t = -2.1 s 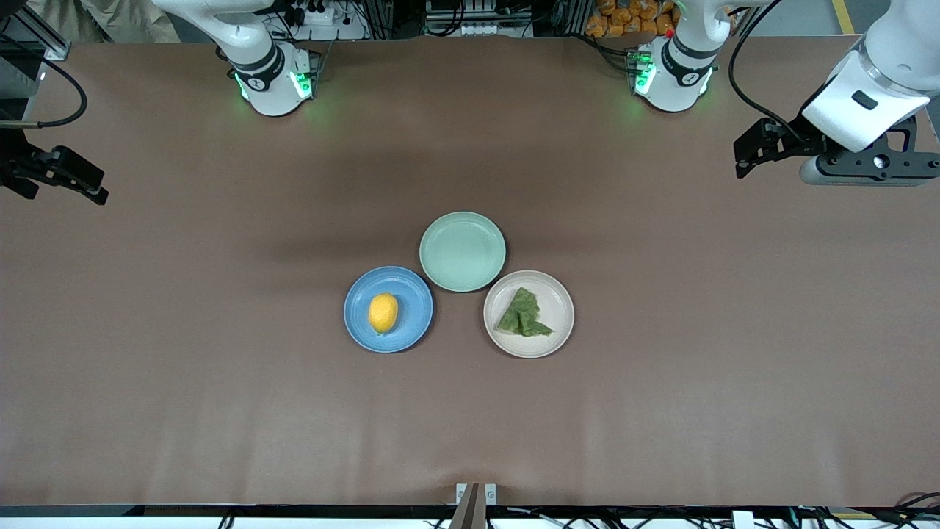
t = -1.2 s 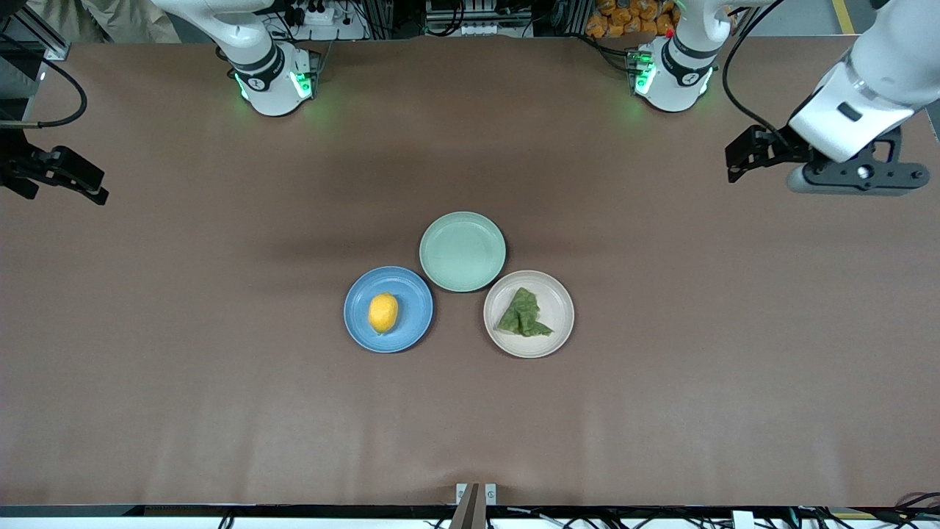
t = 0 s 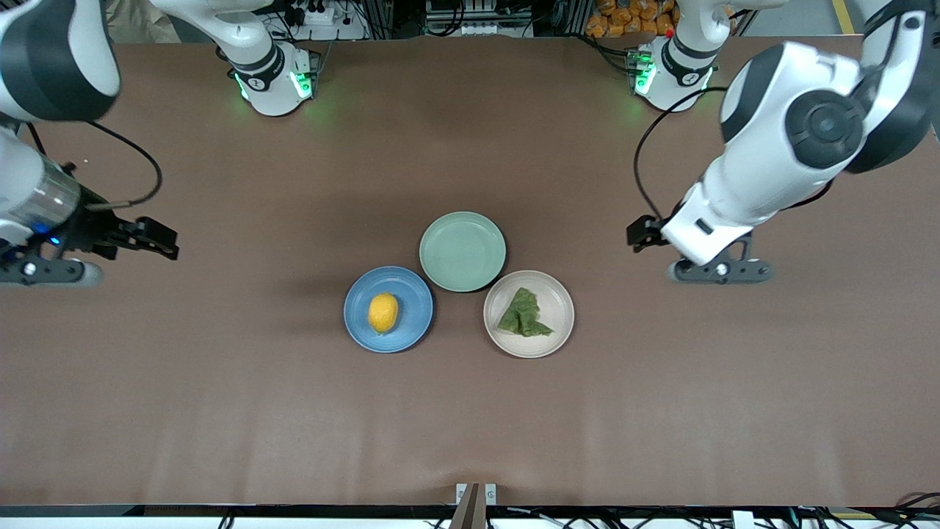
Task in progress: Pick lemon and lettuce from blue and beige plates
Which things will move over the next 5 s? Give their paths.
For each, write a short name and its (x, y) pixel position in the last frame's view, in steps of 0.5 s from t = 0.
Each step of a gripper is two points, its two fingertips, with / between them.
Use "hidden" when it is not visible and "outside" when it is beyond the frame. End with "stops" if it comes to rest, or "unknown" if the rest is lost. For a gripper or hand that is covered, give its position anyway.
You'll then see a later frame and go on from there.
robot's left gripper: (637, 247)/(690, 248) (577, 269)/(626, 269) (538, 312)/(582, 309) (505, 319)/(545, 319) (504, 323)/(543, 325) (496, 318)/(535, 321) (500, 320)/(536, 322) (513, 322)/(521, 323) (516, 329)/(517, 329) (522, 334)/(524, 334) (571, 328)/(573, 328)
robot's right gripper: (117, 254)/(174, 254) (156, 281)/(207, 281) (203, 297)/(247, 304) (260, 305)/(301, 317) (315, 306)/(353, 320) (344, 304)/(382, 317) (358, 300)/(394, 313) (364, 304)/(399, 317) (367, 307)/(402, 319) (373, 310)/(396, 318) (372, 307)/(395, 316)

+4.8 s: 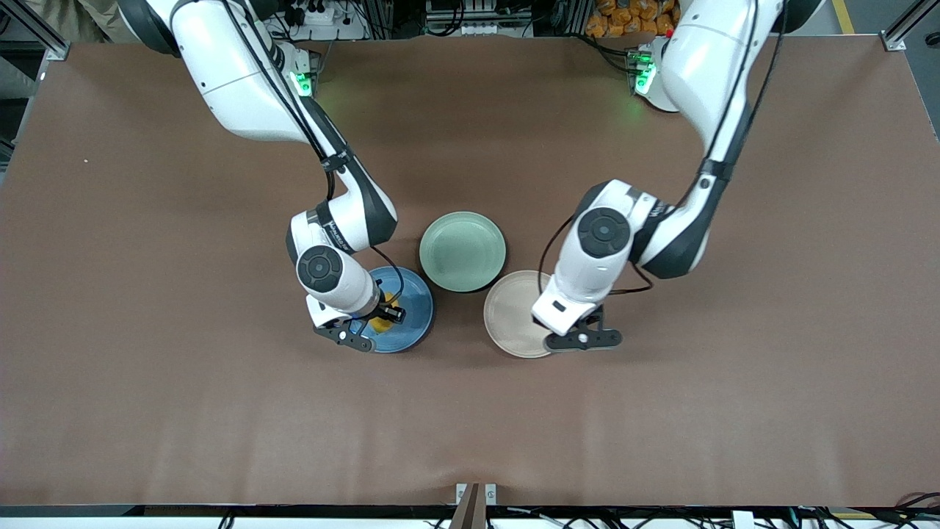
yellow lemon: (383, 313) (372, 310) (344, 309) (298, 305) (260, 305) (239, 296) (243, 290) stops
green lettuce leaf: hidden hidden (641, 309) (689, 315) (695, 323) (676, 334) stops
robot's left gripper: (557, 331)/(559, 331) (591, 326)/(593, 326) (630, 328)/(632, 328) (685, 331)/(687, 332) (699, 332)/(703, 332) (690, 326)/(727, 335) (683, 322)/(729, 331) (688, 318)/(733, 324) (697, 301)/(742, 306) (711, 280)/(756, 283) (705, 262)/(750, 263)
robot's right gripper: (373, 309)/(396, 318) (365, 307)/(389, 315) (333, 306)/(359, 312) (286, 303)/(313, 307) (246, 307)/(273, 310) (229, 299)/(257, 299) (230, 290)/(256, 289) (237, 289)/(262, 287) (235, 288)/(260, 285) (234, 288)/(259, 285) (218, 285)/(256, 281)

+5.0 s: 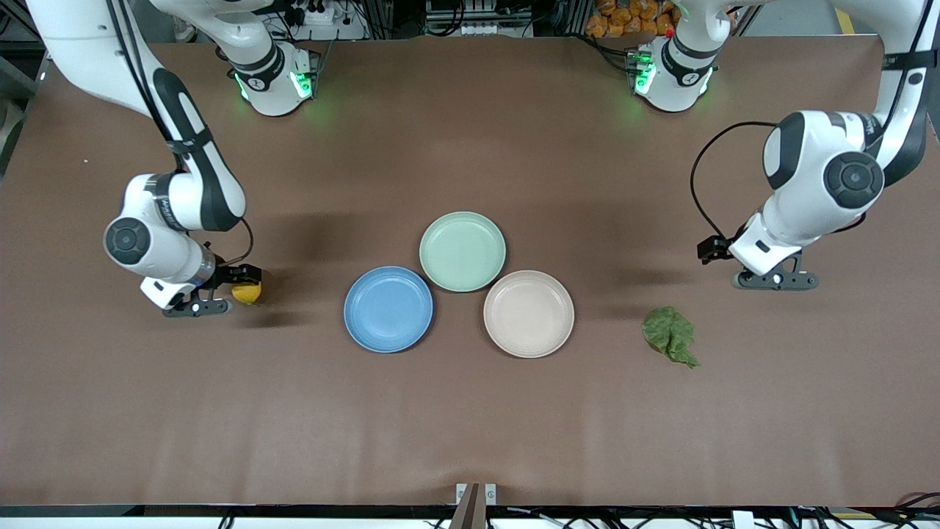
robot's left gripper: (705, 262)/(750, 263) (710, 251)/(756, 251) (720, 257)/(769, 258) (748, 245)/(804, 246) (776, 210)/(837, 211) (791, 173)/(856, 174) (793, 166)/(859, 167) (795, 165)/(861, 166) (789, 160)/(856, 160) (779, 158)/(845, 158) (791, 158)/(859, 159)
robot's right gripper: (217, 285)/(256, 281) (193, 281)/(235, 277) (170, 279)/(215, 274) (145, 264)/(193, 260) (122, 248)/(174, 244) (91, 244)/(148, 239) (60, 231)/(122, 226) (48, 199)/(108, 196) (39, 191)/(100, 190) stops

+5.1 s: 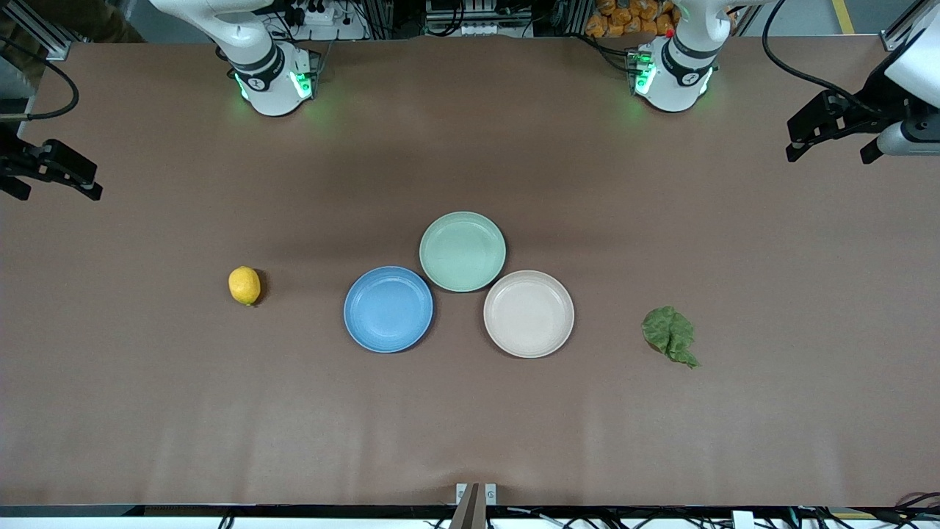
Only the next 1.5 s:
robot's left gripper: (791, 158)/(859, 159) (786, 170)/(852, 171) stops

